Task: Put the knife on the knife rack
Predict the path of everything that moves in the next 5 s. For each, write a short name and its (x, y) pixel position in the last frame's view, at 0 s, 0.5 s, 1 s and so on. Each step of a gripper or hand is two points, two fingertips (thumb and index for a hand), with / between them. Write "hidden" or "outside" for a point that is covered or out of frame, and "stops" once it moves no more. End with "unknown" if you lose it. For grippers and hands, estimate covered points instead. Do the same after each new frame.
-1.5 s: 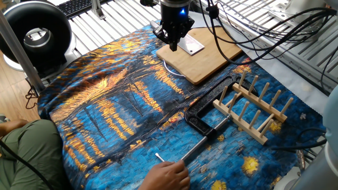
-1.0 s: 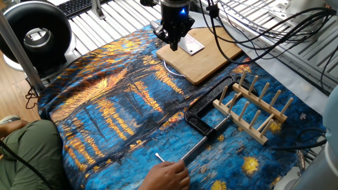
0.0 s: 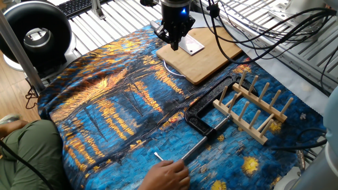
hand on the right: (170, 161)/(182, 161) (166, 160)/(178, 159) (155, 155)/(163, 153) (152, 155)/(161, 151) (152, 156)/(160, 151) (152, 157)/(160, 151) (152, 158)/(160, 152) (154, 158)/(167, 154) (156, 154)/(185, 159) (159, 160)/(184, 163) (163, 174)/(183, 171)

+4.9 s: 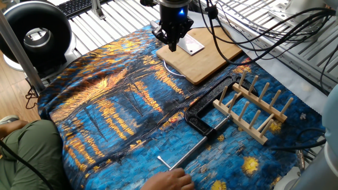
hand on the right: (163, 174)/(182, 170) (165, 177)/(185, 175) (162, 165)/(185, 160) (159, 158)/(188, 159) (159, 156)/(188, 158) (159, 157)/(188, 158) (160, 157)/(188, 158) (160, 157)/(188, 158) (159, 156)/(186, 157) (150, 156)/(170, 153) (132, 156)/(140, 149)

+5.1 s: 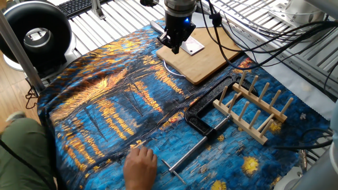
hand on the right: (129, 156)/(134, 148) (130, 156)/(136, 147) (131, 155)/(138, 146) (131, 151)/(137, 147) (130, 148)/(136, 147) (128, 148)/(135, 142) (126, 140)/(133, 135) (124, 132)/(131, 128) (123, 125)/(130, 122) stops
hand on the left: outside outside (25, 123)/(26, 127) (21, 137)/(23, 141) (16, 152)/(19, 156) (9, 169)/(15, 174) (10, 172)/(15, 171) (11, 174)/(16, 169) (11, 176)/(16, 166) stops
gripper: (175, 52)/(175, 52) (174, 52)/(174, 52) (171, 54)/(171, 54) (169, 53)/(170, 52) (158, 48)/(160, 47) (153, 51)/(157, 49) (151, 51)/(154, 49) (150, 48)/(152, 46) (150, 46)/(152, 45) (155, 38)/(159, 35) (162, 28)/(165, 24)

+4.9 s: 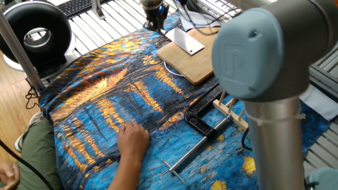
gripper: (158, 33)/(162, 29) (167, 24)/(171, 19) (173, 24)/(178, 19) (173, 24)/(178, 19) (179, 16)/(183, 12) (182, 12)/(186, 8) (180, 13)/(184, 10) (174, 15)/(178, 11) (168, 17)/(172, 15) (157, 21)/(161, 18) (148, 23)/(153, 20)

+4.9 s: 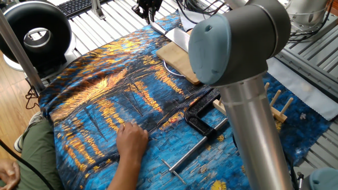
hand on the left: (12, 173)/(16, 164) (12, 173)/(16, 164) (11, 174)/(16, 165) (7, 179)/(16, 170) (5, 180)/(16, 171) (7, 179)/(16, 169) stops
gripper: (148, 23)/(152, 21) (153, 20)/(158, 16) (151, 20)/(156, 17) (144, 24)/(148, 21) (142, 26)/(148, 23) (144, 29)/(150, 26) (148, 32)/(154, 29) (153, 35)/(158, 31) (157, 37)/(163, 33) (160, 37)/(166, 33) (163, 38)/(168, 33)

